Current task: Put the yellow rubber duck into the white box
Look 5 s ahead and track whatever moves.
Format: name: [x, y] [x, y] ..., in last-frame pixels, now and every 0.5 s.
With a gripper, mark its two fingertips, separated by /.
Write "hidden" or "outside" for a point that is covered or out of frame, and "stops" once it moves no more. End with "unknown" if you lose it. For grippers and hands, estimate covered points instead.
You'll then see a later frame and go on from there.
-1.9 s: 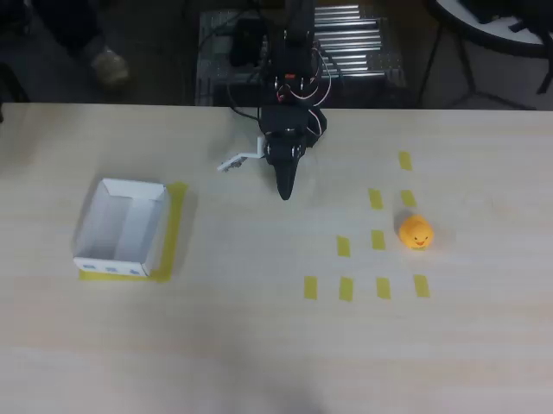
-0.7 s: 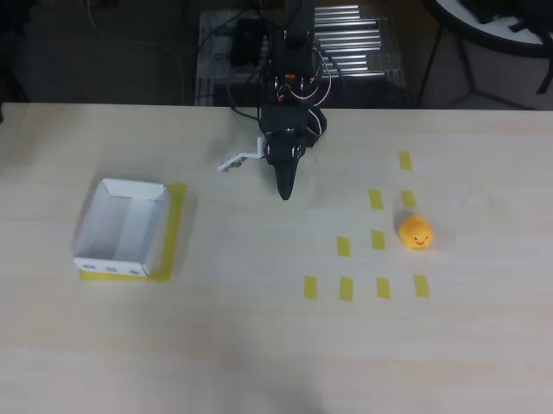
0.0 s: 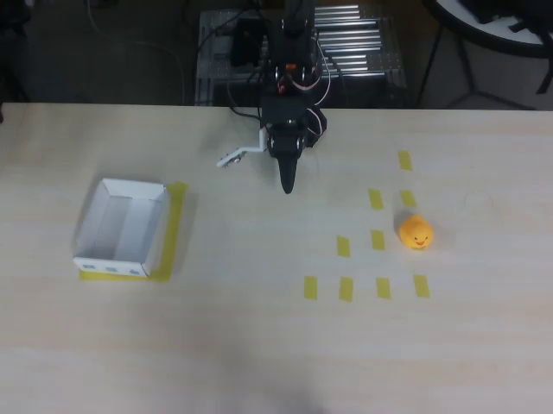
yellow rubber duck: [416, 232] [416, 232] [416, 232] [416, 232] [416, 232] [416, 232] [416, 232] [416, 232] hidden hidden [229, 156]
gripper: [289, 194]/[289, 194] [310, 174]/[310, 174] [335, 171]/[368, 193] [360, 183]/[410, 212] [379, 204]/[429, 234] [391, 209]/[441, 238] [390, 215]/[438, 245] [396, 222]/[438, 249] [409, 231]/[423, 241] [404, 227]/[412, 233] [195, 141]/[191, 139]

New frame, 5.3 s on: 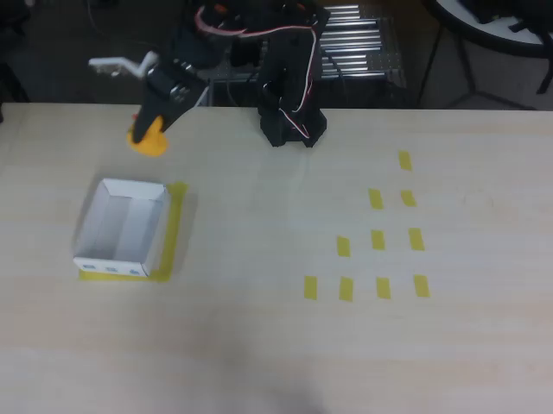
yellow rubber duck: [148, 138] [118, 181] [120, 197] [125, 210] [122, 225] [124, 227] stops
gripper: [144, 146]/[137, 145] [112, 188]/[104, 190] [121, 202]/[114, 206] [128, 208]/[115, 216] [132, 208]/[119, 216] [133, 182]/[132, 182] [194, 131]/[194, 131] [278, 97]/[278, 97] [286, 193]/[286, 193] [290, 205]/[290, 205] [290, 205]/[290, 205]

